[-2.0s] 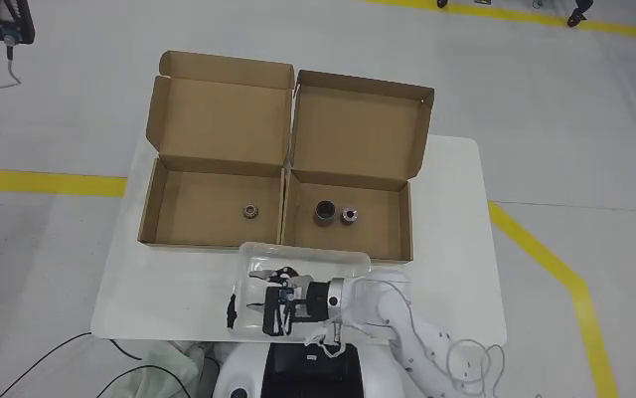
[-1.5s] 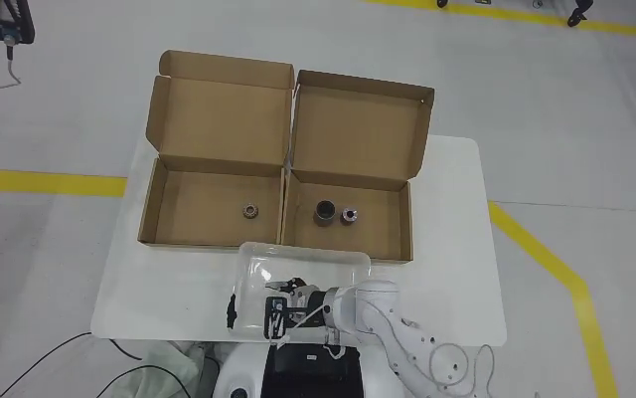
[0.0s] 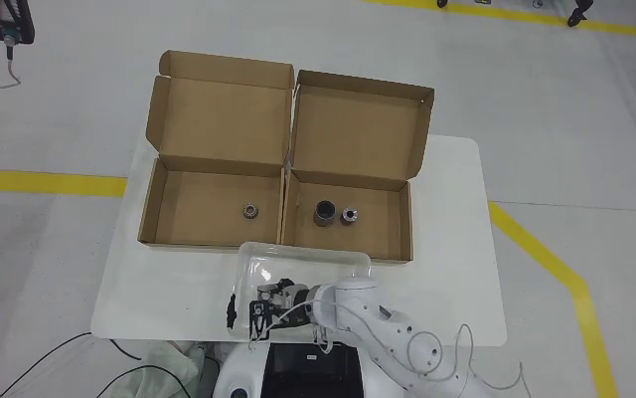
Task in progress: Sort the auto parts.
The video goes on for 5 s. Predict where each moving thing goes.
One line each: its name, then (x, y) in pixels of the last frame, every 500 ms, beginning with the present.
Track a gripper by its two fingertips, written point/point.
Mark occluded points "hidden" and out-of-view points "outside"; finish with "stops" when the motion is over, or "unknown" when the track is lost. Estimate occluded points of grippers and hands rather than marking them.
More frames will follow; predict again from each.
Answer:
toothed metal gear: hidden (242, 265) (242, 244) (240, 209) (242, 187) (246, 182) (246, 180) (245, 185) hidden hidden hidden
robot's right gripper: (264, 304)/(264, 298) (248, 286)/(249, 279) (222, 242)/(224, 233) (223, 204)/(227, 194) (242, 199)/(247, 189) (245, 185)/(249, 178) (237, 185)/(241, 179) (239, 191)/(242, 185) (241, 204)/(244, 199) (243, 208)/(246, 203) (237, 209)/(246, 192)

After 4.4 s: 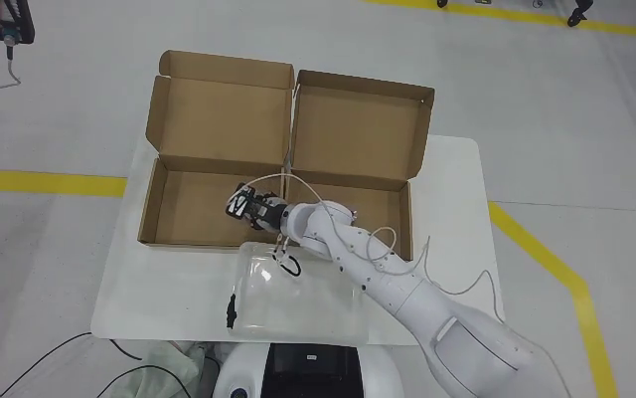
robot's right gripper: (243, 209)/(246, 204) (239, 209)/(247, 194) (226, 209)/(236, 187) (226, 215)/(241, 180) (251, 223)/(284, 163) (287, 216)/(329, 161) (322, 219)/(373, 170) (359, 230)/(416, 189) (394, 243)/(459, 210) (429, 257)/(504, 237) (460, 273)/(547, 269)

